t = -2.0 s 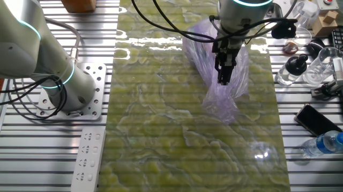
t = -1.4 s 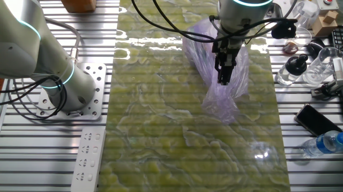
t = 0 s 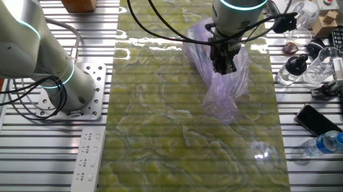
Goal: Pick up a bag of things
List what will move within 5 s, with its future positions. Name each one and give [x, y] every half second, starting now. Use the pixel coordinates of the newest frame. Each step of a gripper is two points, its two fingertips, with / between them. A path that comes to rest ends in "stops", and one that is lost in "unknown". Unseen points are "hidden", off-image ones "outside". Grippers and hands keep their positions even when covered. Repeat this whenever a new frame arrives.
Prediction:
gripper: [217, 69]/[217, 70] [216, 70]/[216, 70] [216, 68]/[219, 72] [219, 67]/[228, 75] [218, 69]/[240, 84] [220, 70]/[247, 85] [220, 73]/[242, 85] [220, 72]/[240, 86] [220, 71]/[240, 86] [217, 72]/[243, 87] [212, 77]/[242, 89]

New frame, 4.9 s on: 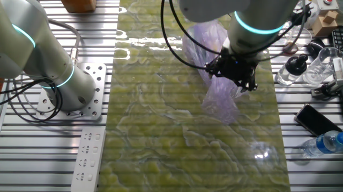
purple plastic bag of items: [217, 65] [217, 65] [217, 65] [218, 65] [217, 65] [217, 65] [217, 64] [216, 63] [213, 61] [211, 59] [208, 57]
gripper: [213, 76]/[242, 89] [212, 86]/[242, 95] [214, 85]/[242, 94] [215, 84]/[241, 93] [219, 85]/[235, 91] [224, 88]/[227, 89] [224, 89]/[224, 89] [223, 85]/[223, 85] [219, 80]/[219, 80] [213, 76]/[213, 76] [207, 68]/[207, 68]

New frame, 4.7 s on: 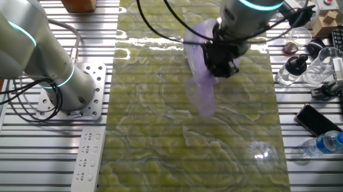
purple plastic bag of items: [210, 58] [208, 56] [207, 56] [207, 57] [207, 59] [206, 61] [204, 64] [202, 52] [199, 45] [199, 44] [202, 42]
gripper: [210, 73]/[210, 73] [204, 65]/[204, 65] [205, 64]/[205, 64] [205, 64]/[205, 64] [206, 56]/[206, 56] [205, 43]/[205, 43] [201, 30]/[201, 30] [198, 21]/[198, 21] [194, 12]/[194, 12] [191, 7]/[191, 7] [195, 5]/[195, 5]

